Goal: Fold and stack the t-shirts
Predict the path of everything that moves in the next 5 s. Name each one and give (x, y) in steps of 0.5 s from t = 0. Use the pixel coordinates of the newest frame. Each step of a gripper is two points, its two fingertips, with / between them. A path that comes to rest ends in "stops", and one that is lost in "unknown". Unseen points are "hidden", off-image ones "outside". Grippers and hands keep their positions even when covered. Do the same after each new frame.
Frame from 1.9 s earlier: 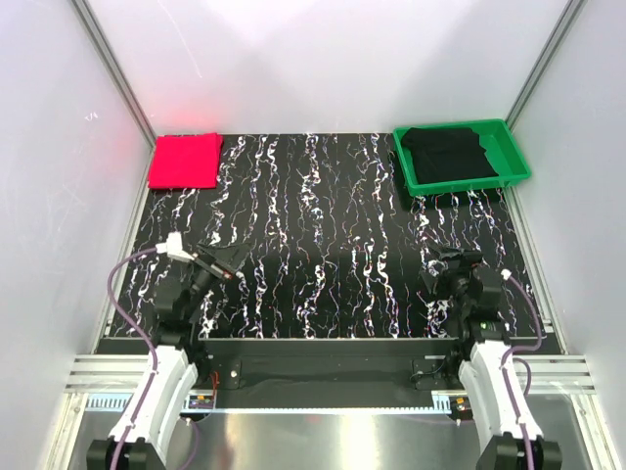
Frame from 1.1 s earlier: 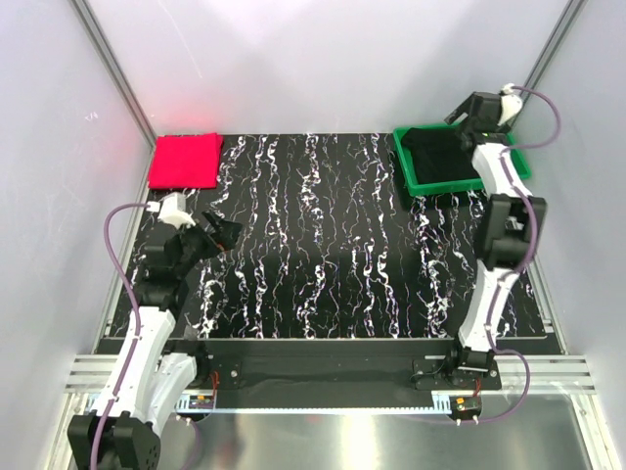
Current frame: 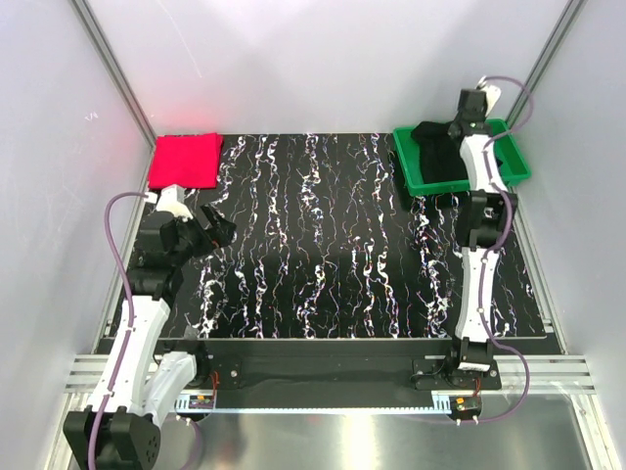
black t-shirt: (449, 153) (419, 118) (344, 228) (327, 263) (334, 271) (334, 272) (330, 271) (323, 268) (313, 253) (304, 234) (293, 229)
robot's left gripper: (206, 234)/(235, 225) (226, 243)/(251, 230) (243, 268)/(260, 255) (275, 283)/(294, 275) (294, 238)/(315, 235) (297, 241)/(316, 238) (308, 240)/(308, 240) (303, 212)/(303, 212) (294, 220)/(294, 220) (245, 181)/(245, 181) (143, 164)/(143, 164)
robot's right gripper: (462, 129)/(462, 129) (391, 89)/(391, 89) (342, 250)/(356, 251) (358, 266)/(376, 279) (381, 276)/(404, 293) (375, 286)/(393, 297) (364, 266)/(387, 278) (337, 275)/(360, 271) (343, 271)/(349, 268) (378, 203)/(378, 203) (428, 237)/(428, 237)

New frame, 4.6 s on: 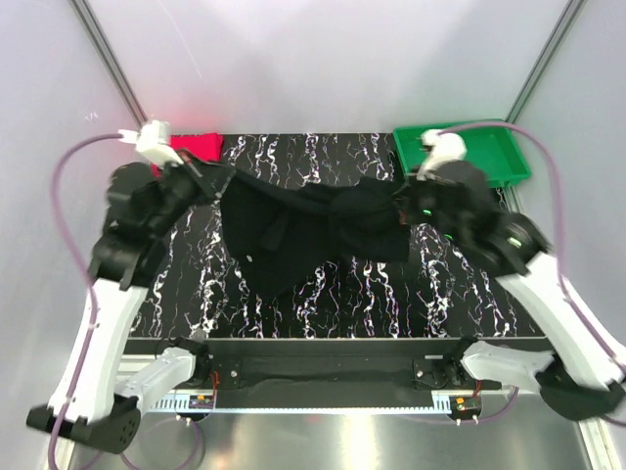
black t-shirt: (305, 227) (288, 229) (272, 232) (267, 231) (296, 233) (324, 234) (336, 235) stops
robot's left gripper: (231, 166)/(231, 166) (117, 168)/(117, 168) (98, 151)/(98, 151) (82, 115)/(82, 115) (229, 119)/(229, 119) (221, 149)/(245, 141) (285, 294)/(298, 293) (287, 329)/(304, 324) (275, 338)/(289, 332) (281, 332)/(294, 327) (293, 322)/(293, 322)
robot's right gripper: (397, 195)/(397, 195) (429, 245)/(429, 245) (432, 238)/(432, 238) (450, 205)/(450, 205) (410, 171)/(410, 171) (401, 180)/(433, 186) (410, 229)/(443, 237) (407, 250)/(438, 260) stops

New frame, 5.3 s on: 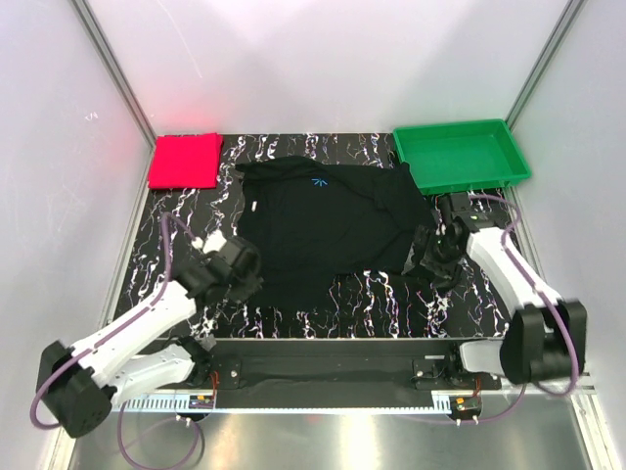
black t-shirt: (329, 228) (327, 229) (315, 227) (303, 225) (296, 228) (295, 231) (295, 232) (295, 232) (295, 232) (274, 206) (228, 230)
robot's left gripper: (258, 286)/(258, 286) (247, 285)/(247, 285) (227, 278)/(227, 278) (198, 261)/(198, 261) (192, 266)/(192, 266) (198, 271)/(198, 271) (201, 272)/(201, 272) (203, 272)/(203, 272) (205, 272)/(205, 272) (157, 187)/(157, 187) outside
robot's right gripper: (404, 272)/(431, 284) (417, 284)/(442, 293) (426, 275)/(430, 276) (396, 230)/(396, 230) (407, 265)/(423, 283) (390, 303)/(411, 308) (387, 314)/(402, 318) (389, 314)/(402, 319) (395, 310)/(395, 310) (395, 176)/(395, 176) (446, 132)/(446, 132)

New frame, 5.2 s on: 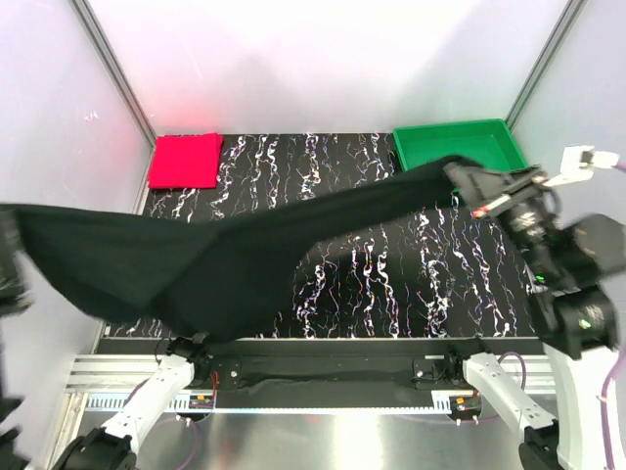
black t-shirt: (205, 259) (281, 235) (204, 208) (310, 237) (311, 243) (311, 243) (311, 243) (311, 243) (311, 243) (269, 228) (192, 214)
robot's left gripper: (6, 194)/(6, 194) (122, 101)/(122, 101) (50, 133)/(50, 133) (197, 255)/(197, 255) (201, 251)/(201, 251) (202, 250)/(202, 250) (201, 247)/(201, 247) (199, 244)/(199, 244) (197, 244)/(197, 244) (181, 164)/(181, 164) (14, 92)/(14, 92)
robot's right gripper: (448, 160)/(448, 160) (373, 122)/(373, 122) (391, 118)/(391, 118) (388, 276)/(396, 288) (402, 281)/(422, 291) (407, 300)/(423, 312) (410, 297)/(424, 311) (412, 296)/(424, 308) (415, 298)/(416, 298) (410, 197)/(410, 197) (441, 122)/(441, 122)

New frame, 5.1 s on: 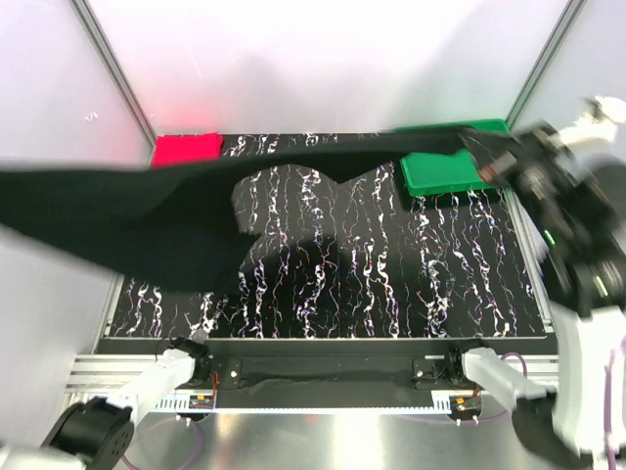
black t-shirt: (171, 211) (242, 281) (310, 279) (320, 276) (319, 271) (319, 268) (317, 260) (318, 242) (325, 240) (325, 250) (324, 265)
robot's left gripper: outside outside (252, 162)/(252, 162) (255, 141)/(255, 141) (244, 138)/(244, 138) (232, 172)/(232, 172) (241, 97)/(241, 97) (262, 86)/(262, 86) (266, 77)/(266, 77) (249, 122)/(249, 122) (246, 175)/(246, 175)
robot's right gripper: (466, 129)/(466, 129) (473, 157)/(473, 157) (433, 207)/(433, 207) (446, 209)/(446, 209) (443, 204)/(443, 204) (440, 213)/(440, 213) (446, 198)/(446, 198) (462, 194)/(462, 194) (467, 195)/(467, 195) (454, 210)/(454, 210) (448, 218)/(448, 218)

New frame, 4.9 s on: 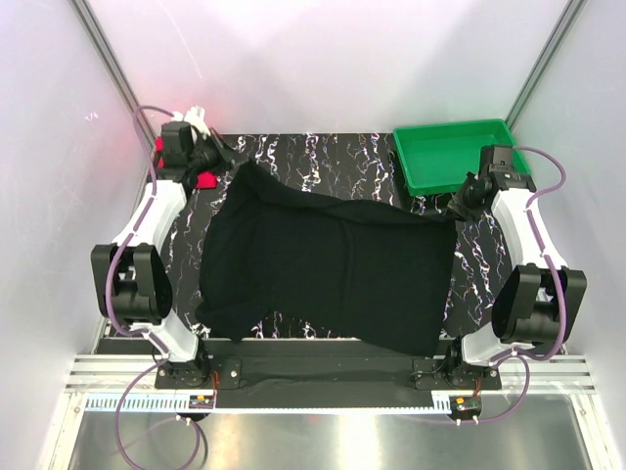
black t-shirt: (324, 264) (323, 265) (323, 266) (324, 256) (328, 247) (334, 245) (332, 253) (330, 260) stops
robot's left gripper: (246, 157)/(246, 157) (225, 195)/(225, 195) (227, 215)/(227, 215) (231, 162)/(231, 162) (242, 126)/(242, 126) (258, 120)/(258, 120) (260, 125)/(260, 125) (243, 144)/(243, 144) (246, 177)/(246, 177) (244, 187)/(244, 187) (241, 196)/(241, 196)
robot's right gripper: (448, 215)/(448, 215) (446, 231)/(446, 231) (443, 251)/(443, 251) (451, 214)/(451, 214) (459, 189)/(459, 189) (474, 198)/(474, 198) (475, 199)/(475, 199) (468, 217)/(468, 217) (462, 238)/(462, 238) (459, 249)/(459, 249) (455, 256)/(455, 256)

